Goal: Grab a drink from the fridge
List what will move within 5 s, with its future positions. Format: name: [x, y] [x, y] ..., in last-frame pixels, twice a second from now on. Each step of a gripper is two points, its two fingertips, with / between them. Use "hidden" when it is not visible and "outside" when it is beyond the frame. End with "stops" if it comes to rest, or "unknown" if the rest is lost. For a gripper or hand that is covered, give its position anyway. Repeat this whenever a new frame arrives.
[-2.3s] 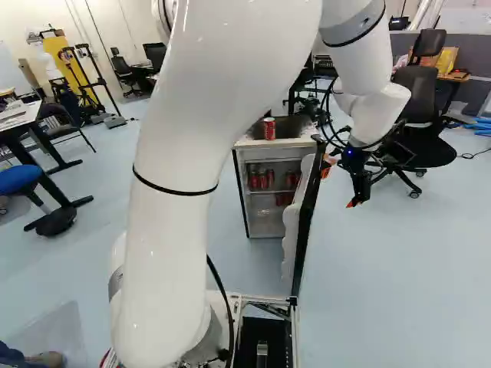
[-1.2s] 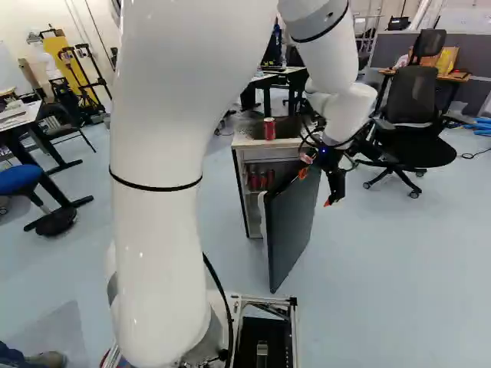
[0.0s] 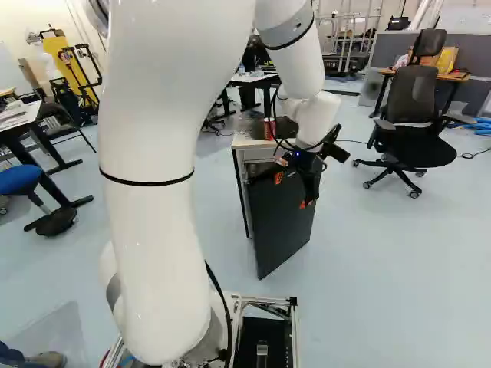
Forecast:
black mini fridge door: [284, 210] [282, 206] [280, 204] [279, 202] [278, 200] [278, 198] [278, 196] [278, 194] stops
robot gripper: [277, 183]/[301, 208] [270, 182]/[296, 206] [266, 182]/[294, 202] [263, 179]/[291, 197] [259, 177]/[289, 190] [255, 172]/[285, 183] [250, 167]/[280, 175] [248, 163]/[278, 170] [245, 159]/[275, 166] [244, 156]/[273, 162] [243, 154]/[272, 159]

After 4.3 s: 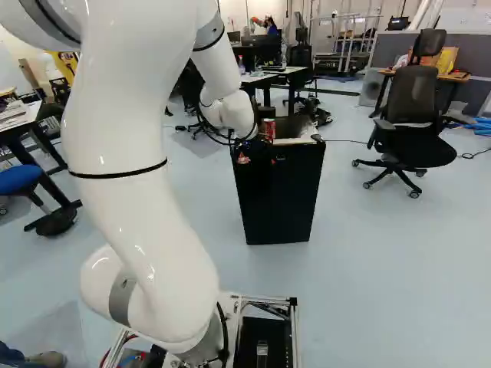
robot gripper: [244, 156]/[273, 163] [243, 154]/[272, 160] [242, 153]/[272, 158] [241, 153]/[271, 158] [239, 152]/[270, 158] [239, 144]/[271, 148] [243, 136]/[273, 139] [246, 135]/[276, 138] [249, 135]/[279, 136] [252, 132]/[281, 134] [255, 129]/[283, 130]

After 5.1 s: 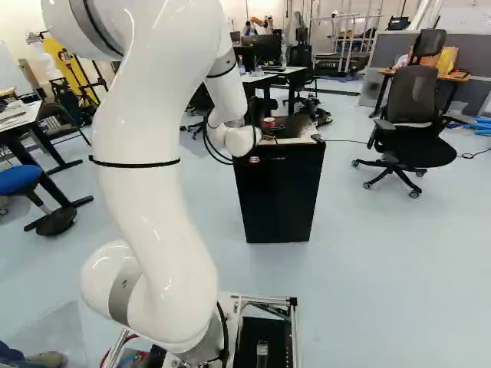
red soda can: [269, 129] [269, 129] [269, 129] [269, 128] [269, 121] [265, 123] [261, 124] [255, 127] [244, 138] [234, 153] [231, 158]
robot gripper: [255, 129]/[284, 130] [258, 129]/[281, 130] [262, 129]/[278, 130] [263, 128]/[276, 129] [262, 121]/[275, 122] [258, 123]/[272, 124] [254, 124]/[268, 125] [249, 127]/[263, 128] [236, 139]/[252, 140] [226, 153]/[242, 153] [222, 158]/[239, 159]

